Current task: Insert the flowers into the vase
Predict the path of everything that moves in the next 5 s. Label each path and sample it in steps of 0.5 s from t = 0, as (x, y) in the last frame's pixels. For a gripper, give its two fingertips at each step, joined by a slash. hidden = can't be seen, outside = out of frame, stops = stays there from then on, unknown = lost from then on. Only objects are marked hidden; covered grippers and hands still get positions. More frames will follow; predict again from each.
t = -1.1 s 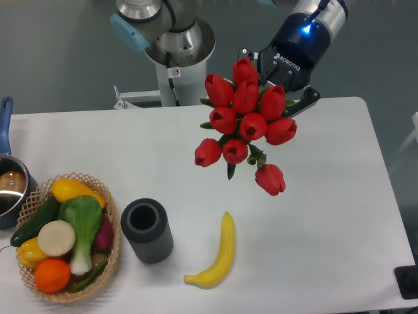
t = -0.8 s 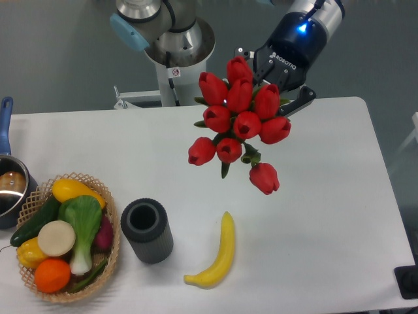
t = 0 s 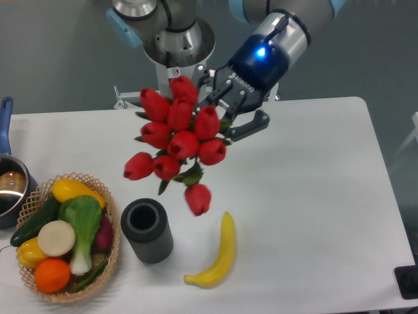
red tulip bouquet: (179, 142) (139, 167) (106, 168) (109, 157) (118, 158) (120, 165) (120, 175) (121, 187) (124, 198) (127, 205) (130, 208)
gripper: (198, 152)/(180, 137) (169, 175)/(153, 159) (131, 187)/(117, 168) (133, 182)/(121, 162) (141, 181)/(131, 162) (136, 189)/(126, 170) (135, 193)/(126, 174) (136, 206)/(127, 187) (138, 211)/(128, 192) (142, 217)/(133, 198) (145, 220)/(135, 202)

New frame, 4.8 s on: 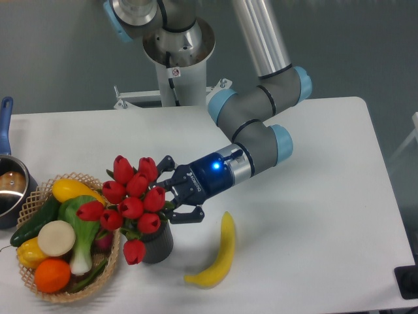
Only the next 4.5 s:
red tulip bouquet: (129, 207) (131, 208) (136, 210) (141, 212) (146, 213) (145, 206) (147, 205) (150, 204) stops
gripper: (145, 219)/(135, 201) (147, 220)/(137, 202) (151, 225)/(138, 200) (165, 229)/(142, 190) (170, 224)/(146, 188) (165, 225)/(142, 189) (169, 223)/(145, 189) (173, 210)/(149, 179) (193, 201)/(165, 174) (264, 158)/(225, 144)

